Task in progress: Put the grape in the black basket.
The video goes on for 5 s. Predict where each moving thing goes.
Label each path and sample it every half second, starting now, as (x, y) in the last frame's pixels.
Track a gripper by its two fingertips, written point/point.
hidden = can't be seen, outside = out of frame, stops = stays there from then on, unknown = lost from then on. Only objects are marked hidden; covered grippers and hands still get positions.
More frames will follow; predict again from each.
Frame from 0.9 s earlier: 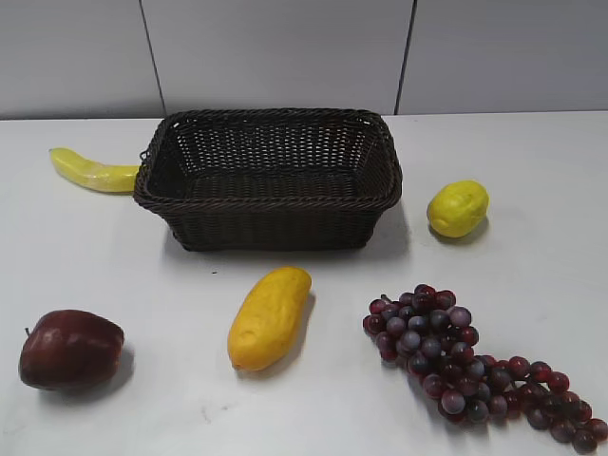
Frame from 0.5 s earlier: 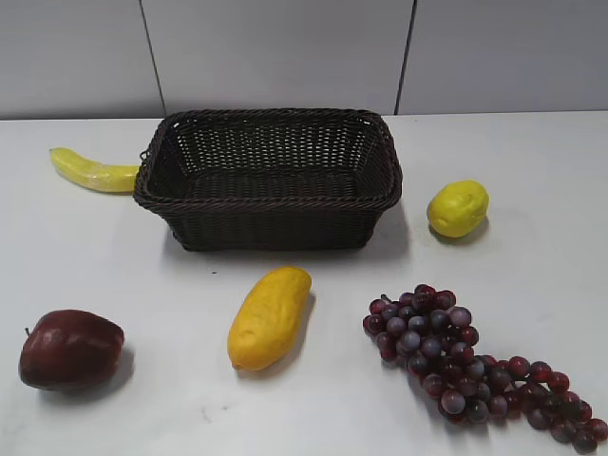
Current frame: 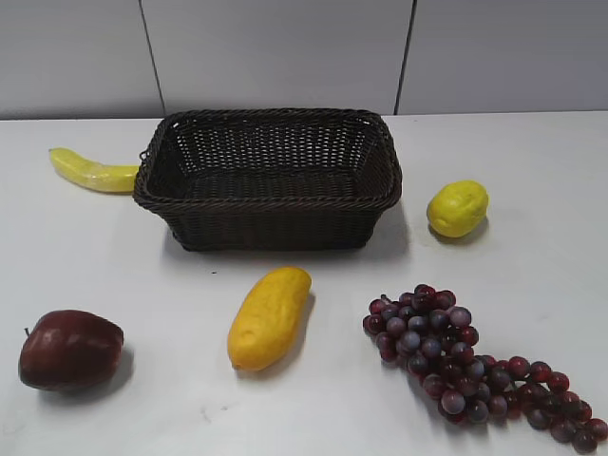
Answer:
bunch of purple grapes: (472, 368) (472, 368) (472, 368) (472, 368) (472, 368) (470, 367) (462, 335) (424, 204) (372, 196) (321, 188) (270, 183)
robot's right gripper: outside outside outside (588, 324)/outside (471, 356)/(520, 335) (437, 379)/(481, 361) (457, 342)/(467, 338) (460, 95)/(470, 92) outside (327, 74)/(334, 72) (317, 93)/(364, 77)

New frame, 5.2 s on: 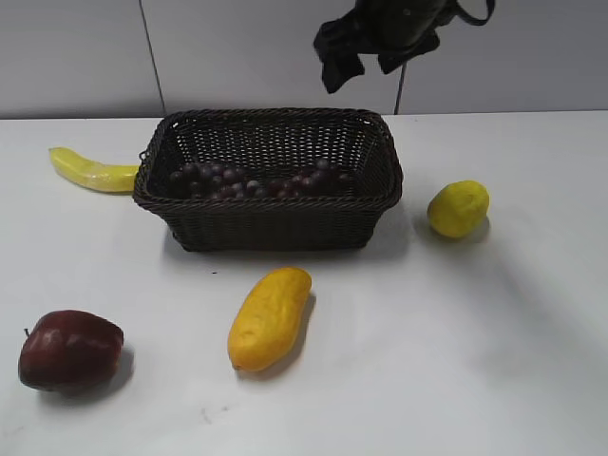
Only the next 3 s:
robot's right gripper: (341, 81)/(390, 66) (497, 113)/(550, 103) outside outside outside outside outside

